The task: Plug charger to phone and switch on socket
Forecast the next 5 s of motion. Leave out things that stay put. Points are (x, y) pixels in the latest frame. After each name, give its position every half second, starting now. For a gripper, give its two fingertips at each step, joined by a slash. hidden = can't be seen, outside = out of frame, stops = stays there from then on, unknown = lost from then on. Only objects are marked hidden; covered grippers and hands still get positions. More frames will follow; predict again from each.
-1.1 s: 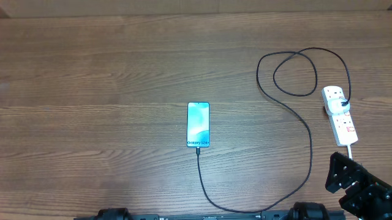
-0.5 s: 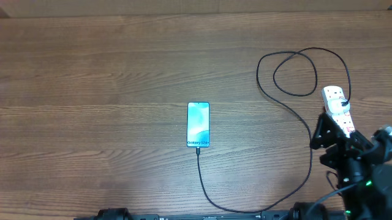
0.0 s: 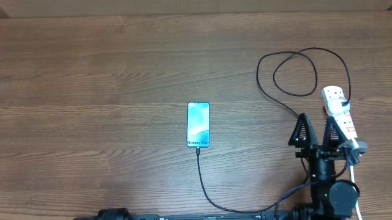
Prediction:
robot's left gripper: outside outside outside outside (39, 183)/(70, 164) (87, 132)/(113, 121) (95, 134)/(122, 125) (94, 133)/(125, 126) stops
robot's right gripper: (302, 115)/(328, 118) (293, 119)/(319, 125) (293, 120)/(319, 124) (292, 120)/(319, 124) (293, 120)/(320, 125) (293, 120)/(320, 125) stops

